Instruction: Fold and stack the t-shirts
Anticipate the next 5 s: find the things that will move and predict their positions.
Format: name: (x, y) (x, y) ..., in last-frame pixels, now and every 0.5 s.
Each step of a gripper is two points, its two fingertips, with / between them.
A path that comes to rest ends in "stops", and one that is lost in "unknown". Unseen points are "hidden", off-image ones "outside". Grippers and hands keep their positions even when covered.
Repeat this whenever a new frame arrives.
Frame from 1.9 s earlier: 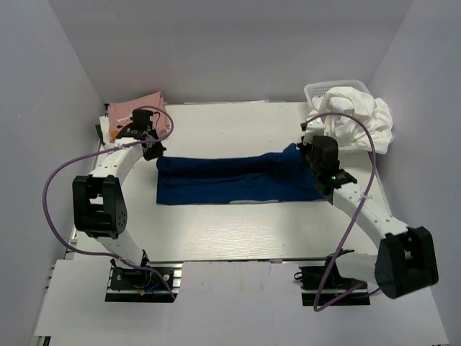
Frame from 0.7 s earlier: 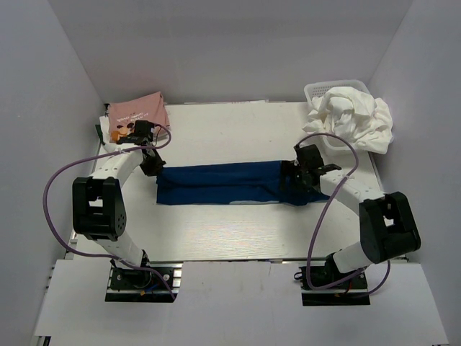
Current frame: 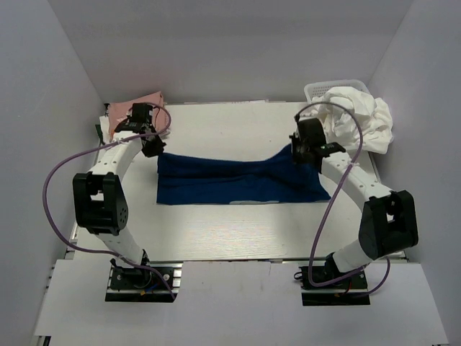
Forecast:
robot's left gripper: (160, 153)/(160, 153) (164, 144)/(164, 144) (163, 161)/(164, 161) (151, 180)/(166, 171) (162, 162)/(181, 150) (165, 172)/(183, 161) (167, 177)/(185, 166) (169, 182)/(187, 170) (167, 186)/(184, 173) (161, 175)/(181, 164) (172, 191)/(194, 185)
robot's right gripper: (297, 157)/(297, 157) (296, 123)/(296, 123) (306, 157)/(306, 157) (290, 191)/(311, 186) (271, 175)/(291, 174) (255, 203)/(271, 198) (277, 180)/(297, 182) (299, 180)/(299, 180) (309, 172)/(309, 172) (292, 162)/(313, 165) (279, 181)/(298, 187)

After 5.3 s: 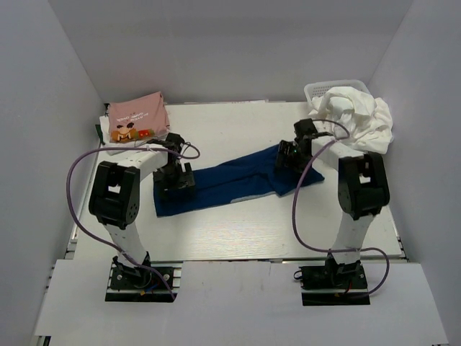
navy blue t-shirt with cartoon print: (236, 181) (216, 179) (214, 180) (222, 180) (222, 180) (222, 180) (222, 180) (222, 177) (223, 165) (223, 156) (222, 153)
robot's left gripper: (169, 201)/(191, 196) (195, 241)/(216, 232) (231, 245)/(251, 237) (233, 223)/(255, 224) (178, 248)/(202, 242) (194, 258)/(204, 254) (197, 252)/(205, 250) (201, 248)/(201, 248) (211, 201)/(211, 201) (210, 160)/(210, 160) (203, 153)/(220, 145)
robot's right gripper: (275, 171)/(294, 177) (230, 128)/(245, 131) (218, 123)/(233, 127) (233, 117)/(251, 119) (258, 196)/(279, 196) (237, 244)/(256, 237) (231, 258)/(246, 247) (238, 247)/(238, 247) (239, 205)/(239, 205) (238, 162)/(238, 162) (229, 155)/(243, 152)

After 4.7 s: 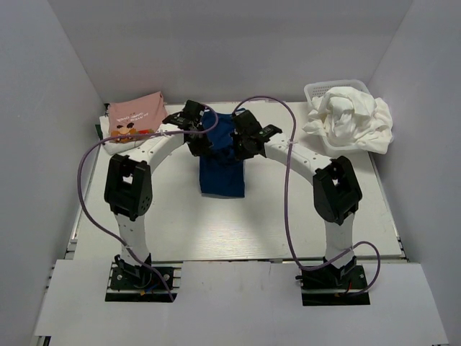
navy blue t-shirt with cartoon print: (223, 154) (222, 152) (222, 152) (223, 150) (224, 150) (224, 150) (224, 150) (233, 167) (239, 181) (247, 194) (250, 199)
robot's left gripper: (210, 155)/(210, 155) (201, 152)/(220, 143) (178, 173)/(199, 163) (180, 182)/(201, 173) (189, 187)/(207, 180) (200, 188)/(207, 185) (208, 190)/(208, 190) (209, 192)/(209, 192) (209, 204)/(221, 201) (220, 239)/(232, 237) (228, 248)/(236, 247)
robot's right gripper: (238, 157)/(238, 157) (227, 153)/(246, 150) (211, 159)/(228, 156) (213, 148)/(230, 149) (237, 168)/(256, 170) (239, 187)/(255, 189) (243, 191)/(243, 191) (247, 194)/(247, 194) (252, 205)/(252, 205) (272, 248)/(272, 248) (271, 246)/(271, 246)

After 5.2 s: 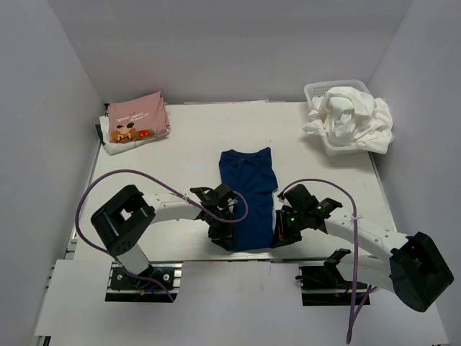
navy blue t-shirt with cartoon print: (250, 199) (251, 193) (249, 178) (248, 166) (247, 147) (247, 148) (247, 149) (237, 161) (233, 161) stops
robot's left gripper: (230, 249)/(234, 249) (242, 231)/(242, 231) (238, 181)/(238, 181) (232, 151)/(232, 151) (230, 132)/(230, 131) (218, 125)/(232, 115) (241, 135)/(256, 127) (226, 173)/(242, 163) (211, 148)/(231, 143) (208, 138)/(220, 134) (215, 133)/(215, 133)
robot's right gripper: (270, 246)/(270, 246) (269, 232)/(269, 232) (271, 182)/(271, 182) (274, 152)/(274, 152) (267, 125)/(267, 125) (254, 119)/(271, 123) (255, 140)/(271, 146) (256, 164)/(273, 170) (250, 156)/(268, 157) (243, 131)/(254, 133) (251, 134)/(251, 134)

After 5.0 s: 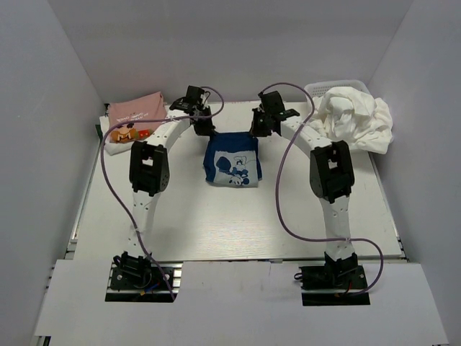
navy blue t-shirt with cartoon print: (233, 160) (232, 157) (232, 153) (232, 153) (232, 153) (226, 143) (213, 123) (170, 110) (150, 109) (143, 114) (143, 118)
robot's left gripper: (215, 134)/(215, 134) (218, 122)/(218, 122) (202, 130)/(221, 124) (204, 143)/(222, 140) (200, 151)/(219, 150) (221, 148)/(221, 148) (206, 114)/(207, 114) (159, 98)/(160, 98) (135, 101)/(135, 101) (127, 108)/(127, 107) (116, 111)/(124, 102)
robot's right gripper: (250, 134)/(250, 134) (258, 129)/(258, 129) (249, 129)/(263, 132) (257, 137)/(276, 139) (264, 151)/(283, 152) (270, 165)/(290, 166) (277, 174)/(298, 175) (276, 166)/(296, 167) (272, 157)/(293, 158) (269, 158)/(289, 158) (268, 161)/(289, 160)

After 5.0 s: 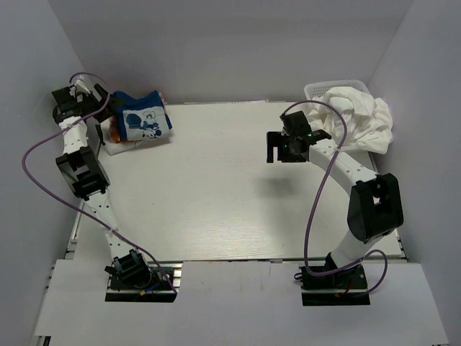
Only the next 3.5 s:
robot's left gripper: (115, 111)/(124, 102) (104, 121)/(119, 109) (124, 98)/(143, 90) (127, 112)/(144, 104) (126, 106)/(143, 99) (132, 105)/(149, 98) (136, 73)/(157, 64) (151, 148)/(172, 137)
robot's right gripper: (268, 161)/(289, 160) (269, 163)/(290, 162) (267, 167)/(288, 165) (263, 179)/(283, 176) (259, 173)/(279, 168) (255, 175)/(275, 168) (257, 174)/(278, 169) (258, 168)/(279, 167)

